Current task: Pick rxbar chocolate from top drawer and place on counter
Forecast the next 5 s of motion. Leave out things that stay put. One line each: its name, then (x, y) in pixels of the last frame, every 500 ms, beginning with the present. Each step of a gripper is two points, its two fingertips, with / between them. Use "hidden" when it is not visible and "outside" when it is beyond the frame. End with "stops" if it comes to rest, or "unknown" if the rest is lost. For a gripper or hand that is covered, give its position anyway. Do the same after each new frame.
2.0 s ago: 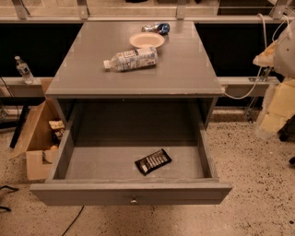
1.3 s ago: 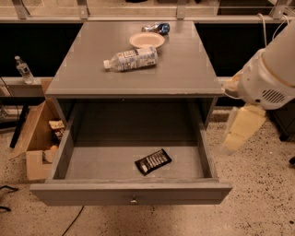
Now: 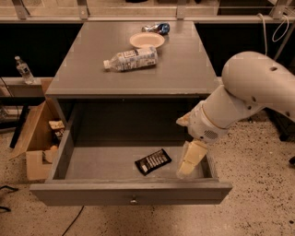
robot gripper with yellow fingers: (182, 176)/(177, 122) (173, 177)/(165, 127) (168, 175)/(159, 127) (165, 171)/(155, 124) (162, 167)/(151, 122) (159, 171)/(148, 125) (156, 175)/(145, 130) (157, 176)/(146, 134) (159, 177)/(147, 137) (155, 176)/(147, 143) (151, 165)/(148, 149)

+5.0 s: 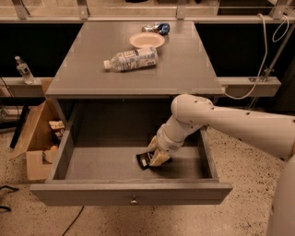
black rxbar chocolate bar: (154, 159) (159, 156) (173, 144) (178, 137) (179, 121) (180, 100) (180, 79) (177, 73) (174, 68) (173, 66) (173, 71)
robot gripper with yellow fingers: (151, 165)/(148, 149) (156, 162)/(153, 146) (169, 152)/(165, 136) (173, 145)/(170, 127) (174, 128)/(172, 111) (174, 108)/(173, 90) (174, 87)/(174, 69) (170, 80)/(171, 63) (168, 75)/(169, 60) (170, 72)/(172, 55) (178, 75)/(185, 47)

